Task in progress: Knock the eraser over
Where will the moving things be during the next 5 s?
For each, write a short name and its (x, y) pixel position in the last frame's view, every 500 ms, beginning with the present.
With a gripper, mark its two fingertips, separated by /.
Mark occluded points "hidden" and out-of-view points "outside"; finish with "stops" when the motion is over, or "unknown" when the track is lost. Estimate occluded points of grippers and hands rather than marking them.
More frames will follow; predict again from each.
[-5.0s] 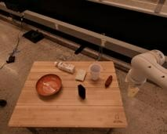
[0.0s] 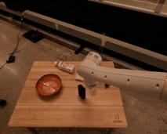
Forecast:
robot's right gripper: (91, 94)/(86, 80) (86, 93)/(82, 79) (84, 92)/(79, 78) (83, 91)/(78, 77) (82, 90)/(77, 76) (81, 89)/(76, 76) (82, 89)/(77, 75) (83, 85)/(78, 72) (84, 84)/(79, 71) (84, 85)/(79, 73) (80, 89)/(75, 77)

